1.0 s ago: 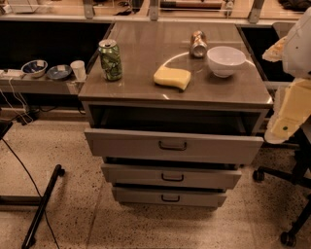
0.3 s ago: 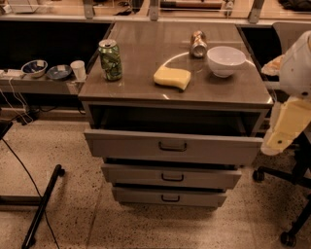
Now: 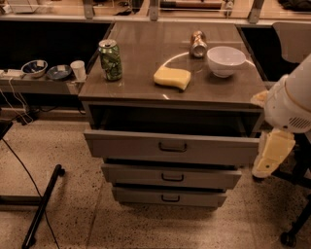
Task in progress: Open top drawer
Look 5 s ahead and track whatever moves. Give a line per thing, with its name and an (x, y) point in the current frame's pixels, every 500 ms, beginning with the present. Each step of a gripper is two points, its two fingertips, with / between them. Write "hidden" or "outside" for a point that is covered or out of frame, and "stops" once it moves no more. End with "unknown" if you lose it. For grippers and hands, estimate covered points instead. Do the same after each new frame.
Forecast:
gray top drawer: (173, 136) (174, 136) (174, 137) (174, 137) (173, 138) (173, 141) (173, 144) (173, 147) (173, 150) stops
robot gripper: (252, 101)/(258, 175) (237, 113)/(247, 181) (219, 118)/(231, 178) (213, 123)/(225, 175) (211, 136)/(220, 175) (211, 143)/(216, 162) (209, 146)/(212, 156) (206, 145)/(209, 153) (203, 145)/(207, 149) (194, 147)/(197, 151) (192, 146)/(195, 151)

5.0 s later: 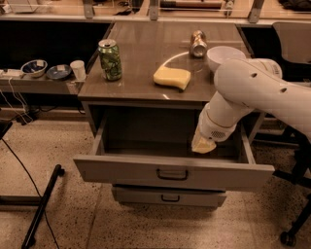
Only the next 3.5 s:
gray top drawer: (173, 150) (173, 150) (173, 150) (173, 151) (173, 155) (173, 158) (173, 162) (173, 164)
robot gripper: (192, 146)/(195, 151) (188, 144)/(191, 148) (184, 145)/(187, 149) (182, 154)/(185, 158) (183, 163)/(186, 167) (185, 170)/(188, 174) (186, 176)/(190, 180) (188, 179)/(192, 184)

